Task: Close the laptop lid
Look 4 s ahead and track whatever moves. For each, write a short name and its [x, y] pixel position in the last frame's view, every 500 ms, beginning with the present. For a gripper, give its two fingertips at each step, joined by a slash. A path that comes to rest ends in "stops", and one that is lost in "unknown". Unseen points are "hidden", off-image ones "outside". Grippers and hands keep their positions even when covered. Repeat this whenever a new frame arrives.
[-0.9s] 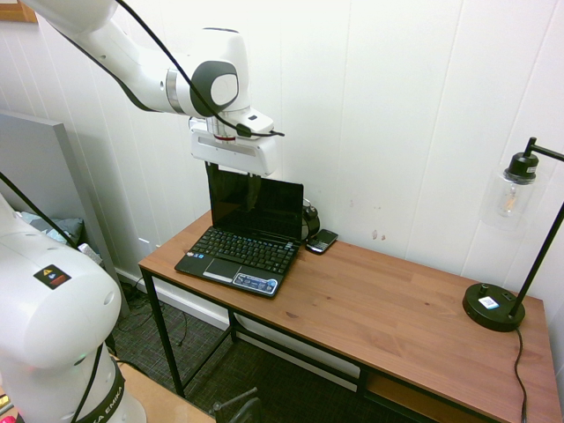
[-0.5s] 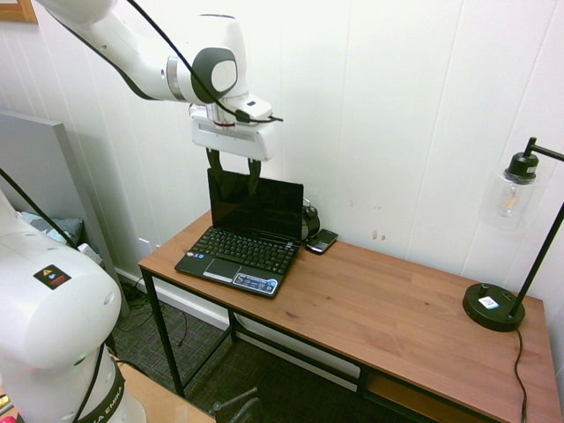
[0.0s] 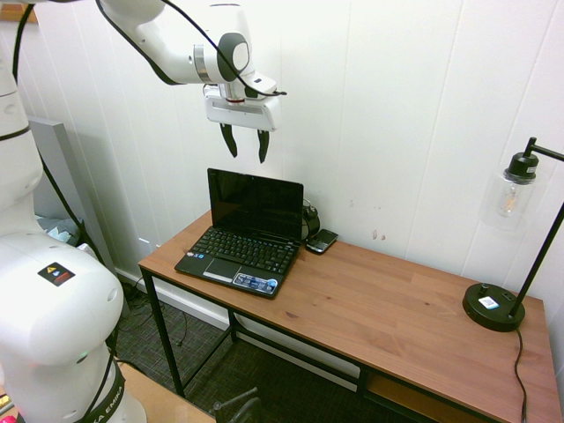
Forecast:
black laptop: [245, 233] [245, 233] [245, 233] [245, 233] [245, 233] [242, 239] [238, 255] stops
gripper: [332, 169]/[307, 161] [339, 180]/[316, 171] [338, 184]/[322, 178] [333, 183]/[325, 180] [328, 188]/[328, 187] [319, 200]/[319, 200] [305, 240]/[305, 240] [302, 262]/[302, 262] [302, 269]/[302, 269]

